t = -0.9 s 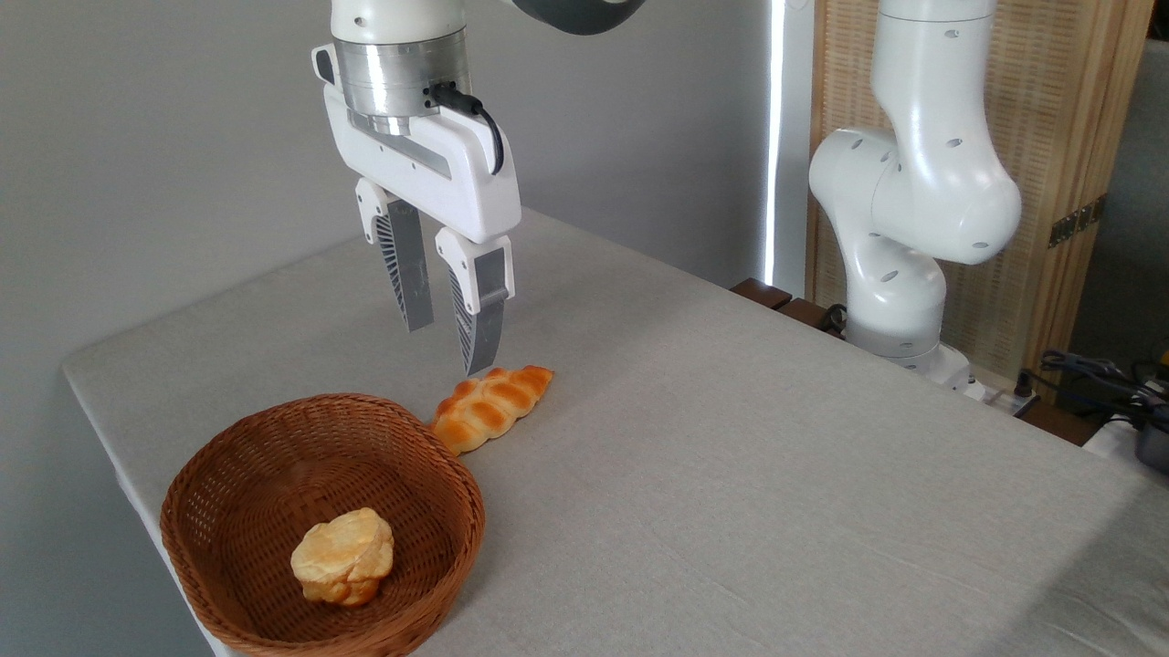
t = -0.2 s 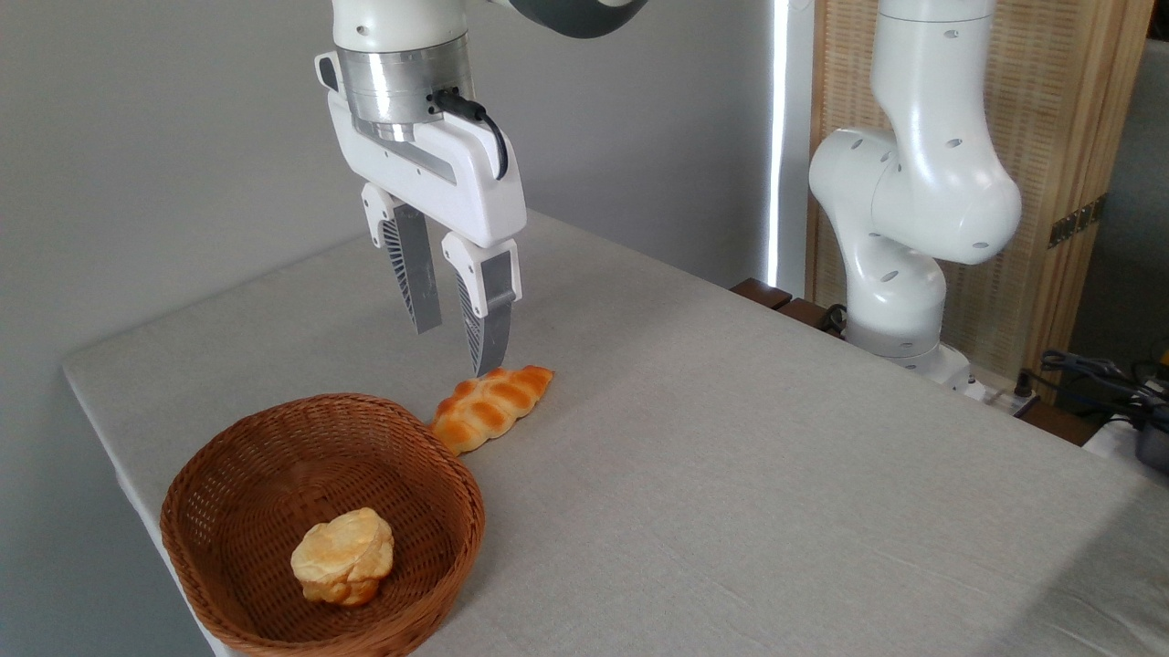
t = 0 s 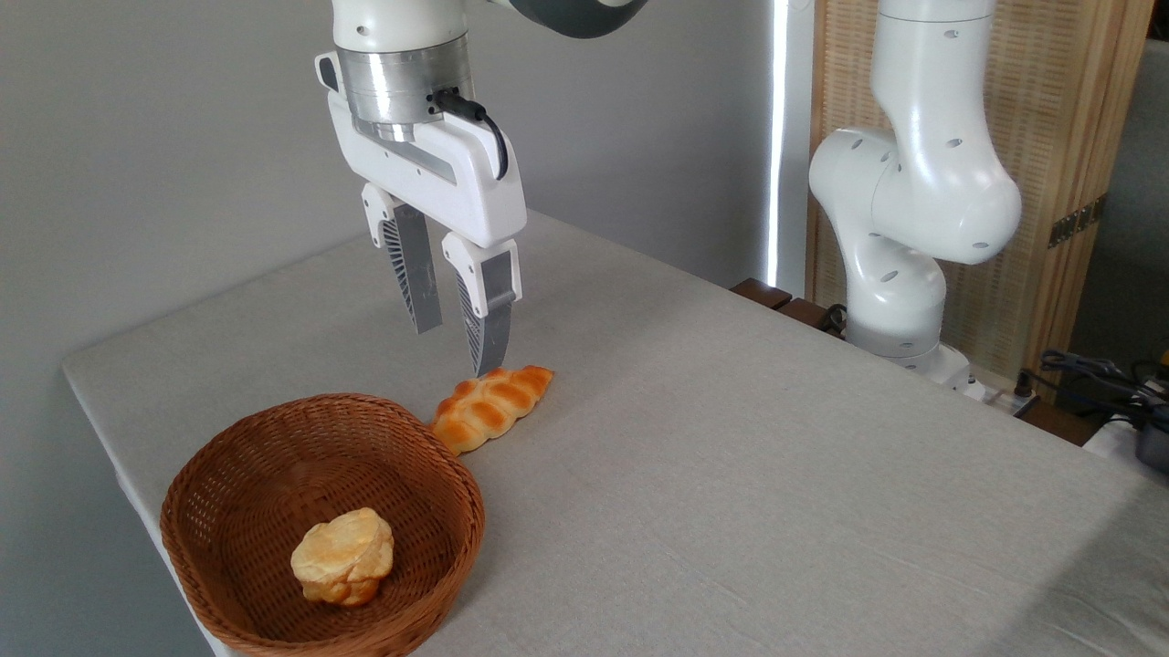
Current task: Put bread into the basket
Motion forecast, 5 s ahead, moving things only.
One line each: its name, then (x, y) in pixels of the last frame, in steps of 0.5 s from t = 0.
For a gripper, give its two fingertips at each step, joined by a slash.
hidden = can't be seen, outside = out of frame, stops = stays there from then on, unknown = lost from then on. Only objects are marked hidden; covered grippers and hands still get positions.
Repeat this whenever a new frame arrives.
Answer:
long braided bread: (488, 409) (488, 409) (488, 409) (488, 409) (488, 409) (488, 409) (488, 409) (488, 409) (488, 409) (488, 405) (486, 350)
robot gripper: (429, 328)/(490, 372) (430, 328)/(490, 372) (432, 329)/(490, 373) (435, 330)/(491, 374) (445, 350)/(498, 389) (452, 368)/(503, 403) (455, 383)/(503, 418) (458, 398)/(504, 432) (463, 406)/(498, 430) (466, 401)/(499, 425) (466, 339)/(499, 363)

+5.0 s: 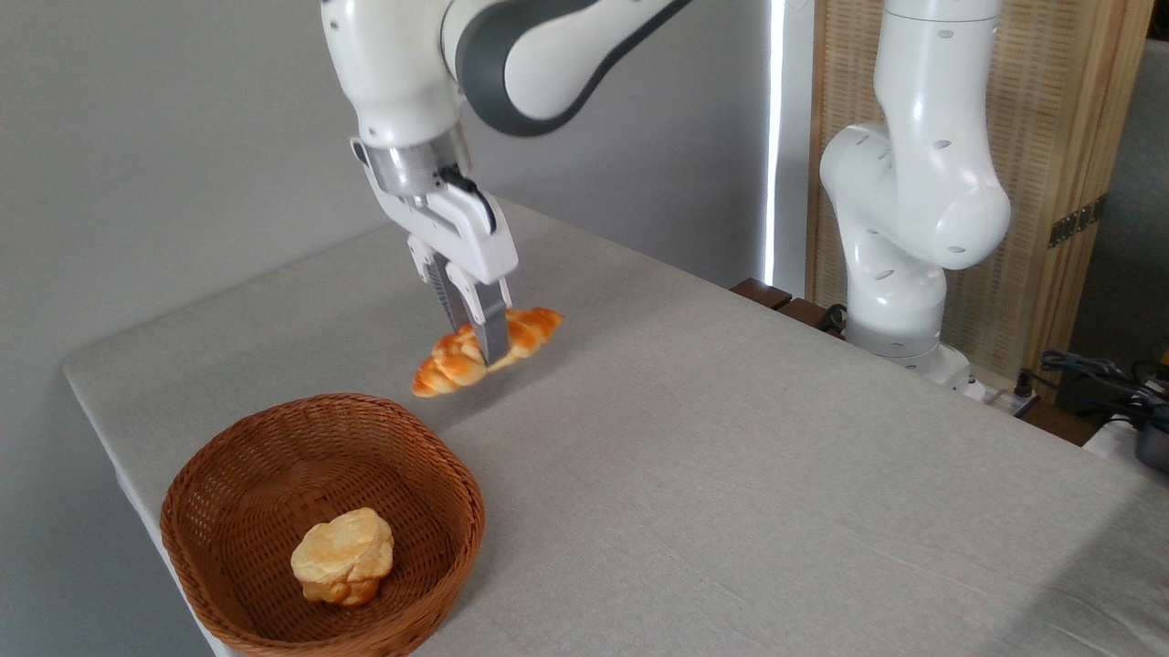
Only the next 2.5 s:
long braided bread: (486, 350) (393, 339) (322, 382) (281, 416) (295, 481) (303, 520)
robot gripper: (466, 339)/(499, 363) (376, 328)/(411, 354) (309, 373)/(342, 401) (261, 392)/(307, 434) (305, 375)/(355, 420) (331, 365)/(384, 411)

